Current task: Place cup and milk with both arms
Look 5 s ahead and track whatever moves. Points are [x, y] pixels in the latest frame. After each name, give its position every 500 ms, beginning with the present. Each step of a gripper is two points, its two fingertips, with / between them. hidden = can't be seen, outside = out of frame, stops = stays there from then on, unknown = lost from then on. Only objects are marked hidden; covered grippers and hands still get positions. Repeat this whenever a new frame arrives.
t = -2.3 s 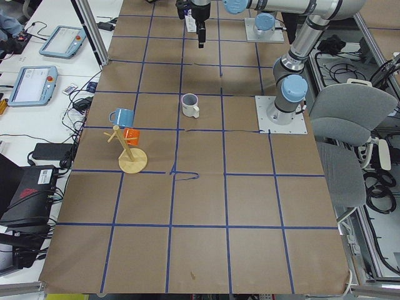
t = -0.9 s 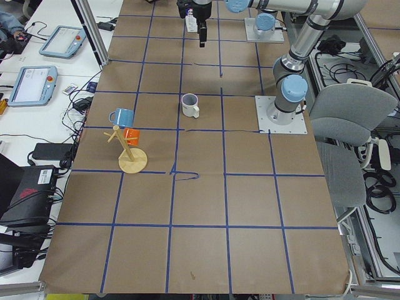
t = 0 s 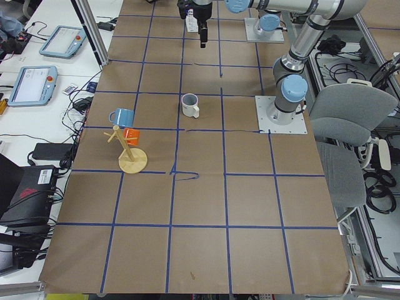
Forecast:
robot's left gripper: [203, 48]/[201, 36] [204, 48]/[201, 36] [204, 49]/[202, 36] [205, 49]/[202, 37] [205, 50]/[202, 37] [204, 51]/[201, 38] [197, 68]/[195, 54] [186, 94]/[188, 80] [184, 111]/[188, 98] [186, 113]/[190, 102] [188, 111]/[190, 106]

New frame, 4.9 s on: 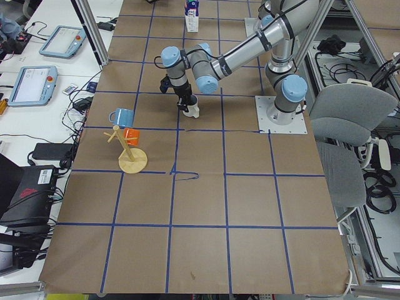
white mug: [191, 105] [190, 106] [184, 92] [178, 76] [172, 68] [167, 60] stops
blue and white milk carton: [192, 16] [192, 16] [192, 16] [192, 16] [192, 16] [192, 16] [192, 16] [192, 16] [191, 15] [189, 10] [184, 9]
robot's left gripper: [188, 112]/[190, 105] [188, 108]/[189, 108] [182, 98]/[183, 98] [179, 75]/[179, 75] [173, 60]/[173, 60] [167, 60]/[167, 60] [168, 57]/[168, 57] [168, 59]/[168, 57] [166, 56]/[164, 47] [170, 46]/[168, 33] [180, 39]/[177, 25]
robot's right gripper: outside outside outside outside outside [189, 8]/[189, 0] [194, 13]/[193, 6] [194, 14]/[194, 7] [192, 10]/[192, 7] [191, 6]/[191, 4] [187, 3]/[186, 1]

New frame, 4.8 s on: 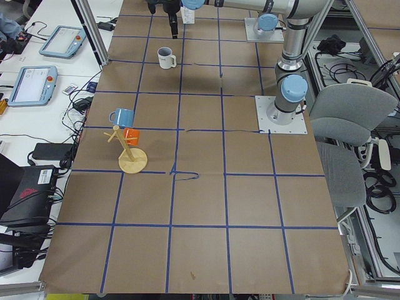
blue and white milk carton: [188, 8] [179, 13] [168, 20] [161, 30] [160, 37] stops
robot's left gripper: [175, 40]/[173, 26] [185, 40]/[181, 26] [187, 47]/[183, 34] stops
robot's right gripper: [189, 3]/[189, 1] [182, 6]/[182, 3] [169, 14]/[170, 12] [161, 25]/[162, 23] [161, 33]/[162, 31] [162, 36]/[163, 34] [162, 37]/[163, 34] [162, 28]/[164, 22] [169, 7]/[171, 1] outside outside

